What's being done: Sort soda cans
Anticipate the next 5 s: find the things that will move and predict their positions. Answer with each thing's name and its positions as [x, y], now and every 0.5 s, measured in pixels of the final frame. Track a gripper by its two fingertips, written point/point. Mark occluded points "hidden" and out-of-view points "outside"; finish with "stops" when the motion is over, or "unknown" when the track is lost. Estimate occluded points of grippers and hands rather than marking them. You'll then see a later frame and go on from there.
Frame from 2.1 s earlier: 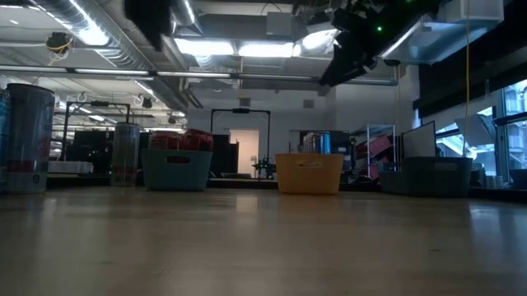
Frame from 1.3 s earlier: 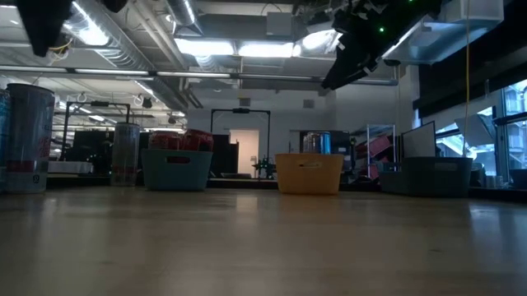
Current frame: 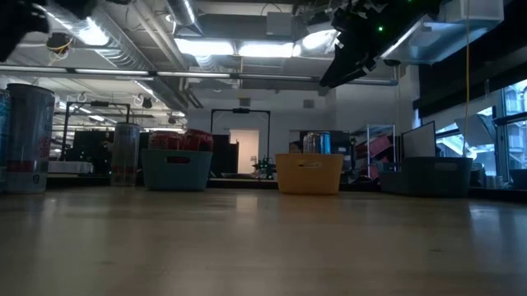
slim blue and silver can: [2, 141] [2, 141] [2, 141] [2, 141] [2, 141] [2, 141] [2, 141] [3, 140] [10, 123] [67, 104] [155, 91]
robot's left gripper: outside outside outside outside outside outside outside outside outside [62, 60]/[64, 41] [172, 45]/[181, 28]
robot's right gripper: [322, 85]/[330, 87] [321, 85]/[329, 87] [321, 85]/[329, 87] [321, 84]/[329, 87] [321, 84]/[328, 87] [321, 87]/[329, 90] [321, 91]/[329, 93] [321, 91]/[328, 94] [322, 91]/[327, 93] [342, 83]/[338, 86] [351, 103]/[348, 107]

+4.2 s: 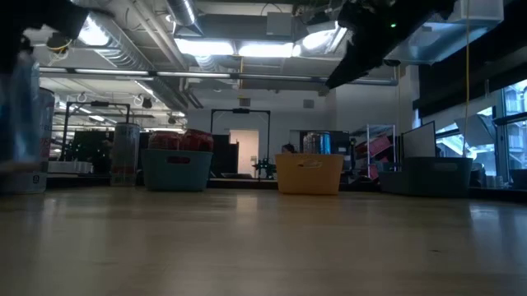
slim blue and silver can: [14, 112] [102, 99] [190, 86] [262, 79] [272, 93] [277, 117] [281, 139] [285, 131] [300, 83] [305, 66] [300, 73]
robot's left gripper: [2, 87]/[2, 73] [104, 44]/[107, 23] [206, 50]/[216, 38] [248, 67]/[260, 62] [259, 85]/[271, 81] [263, 107]/[275, 103] [273, 126]/[286, 123] [274, 115]/[286, 112] [287, 63]/[296, 54] [293, 54]/[302, 45] [299, 49]/[308, 41]
robot's right gripper: [328, 86]/[331, 88] [344, 82]/[340, 86] [354, 112]/[352, 114] [378, 86]/[373, 91] [382, 82]/[377, 86] [378, 93]/[374, 95] [376, 90]/[372, 93] [366, 83]/[366, 86] [342, 67]/[345, 66] [328, 92]/[329, 92] [326, 91]/[327, 91]

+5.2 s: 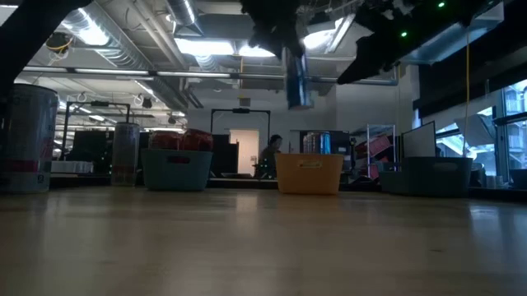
slim blue and silver can: [296, 76] [293, 112] [290, 147] [292, 156] [294, 159] stops
robot's left gripper: [290, 62]/[300, 56] [284, 104]/[296, 100] [284, 131]/[296, 129] [283, 148]/[298, 147] [281, 143]/[296, 142] [276, 98]/[289, 95] [262, 93]/[272, 89] [259, 95]/[271, 89] [264, 91]/[276, 83] stops
robot's right gripper: [338, 83]/[338, 83] [354, 85]/[354, 85] [359, 105]/[359, 105] [361, 109]/[361, 108] [361, 109]/[361, 109] [365, 93]/[366, 93] [420, 65]/[420, 65] outside outside outside outside

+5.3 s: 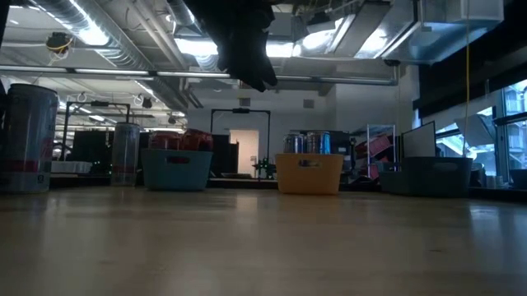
slim blue and silver can: hidden hidden hidden hidden hidden hidden hidden [330, 88] [320, 82] [307, 82] [302, 112]
robot's left gripper: [265, 90]/[275, 84] [264, 91]/[274, 85] [262, 92]/[272, 87] [262, 92]/[272, 87] [263, 92]/[272, 87] [266, 88]/[275, 81] [287, 88]/[295, 73] [278, 115]/[286, 102] [278, 124]/[287, 112] [271, 117]/[280, 106] [241, 81]/[250, 73]
robot's right gripper: outside outside outside outside outside outside [399, 87]/[395, 92] [353, 64]/[349, 71] [325, 48]/[324, 54] [303, 48]/[307, 53] [301, 84]/[308, 83]

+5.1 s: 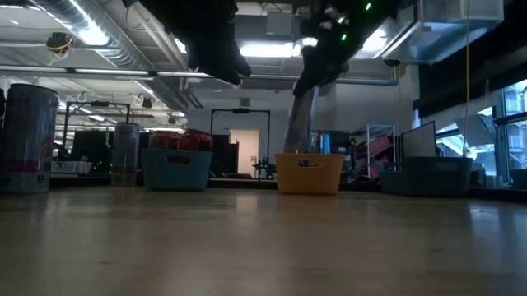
slim blue and silver can: [301, 119] [297, 151] [295, 161] [295, 161] [295, 161] [295, 161] [294, 161] [287, 161] [276, 160] [255, 160] [246, 160]
yellow plastic basket: [309, 173] [309, 173] [309, 173] [309, 173] [309, 173] [309, 173] [308, 173] [301, 173] [287, 173] [264, 172] [255, 172]
robot's left gripper: [240, 84]/[250, 76] [241, 88]/[250, 82] [241, 88]/[250, 81] [241, 88]/[250, 81] [241, 89]/[250, 81] [238, 91]/[248, 84] [238, 91]/[248, 84] [238, 91]/[247, 85] [238, 91]/[247, 85] [238, 91]/[247, 85] [235, 94]/[244, 88]
robot's right gripper: [297, 94]/[305, 93] [293, 133]/[301, 132] [288, 138]/[298, 136] [299, 118]/[308, 117] [345, 118]/[350, 115] [358, 157]/[358, 149] [347, 181]/[347, 172] [329, 182]/[329, 176] [313, 184]/[315, 178] [291, 185]/[294, 179] [288, 178]/[291, 172]

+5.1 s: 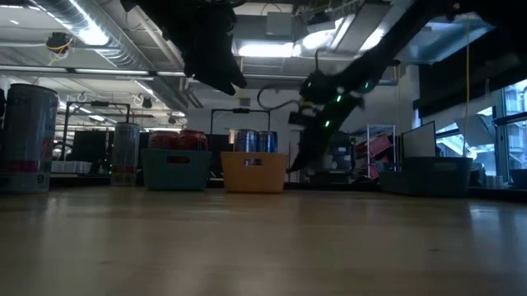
robot's left gripper: [235, 94]/[244, 87] [215, 88]/[228, 81] [162, 70]/[179, 70] [153, 75]/[176, 74] [146, 85]/[171, 86] [130, 100]/[156, 105] [124, 116]/[150, 124] [121, 127]/[145, 138] [124, 126]/[148, 136] [122, 115]/[146, 126] [119, 119]/[142, 132]
robot's right gripper: [293, 169]/[296, 164] [325, 108]/[325, 113] [319, 115]/[317, 121] [313, 111]/[311, 119] [312, 112]/[310, 119] [315, 121]/[313, 128] [316, 123]/[314, 129] stops

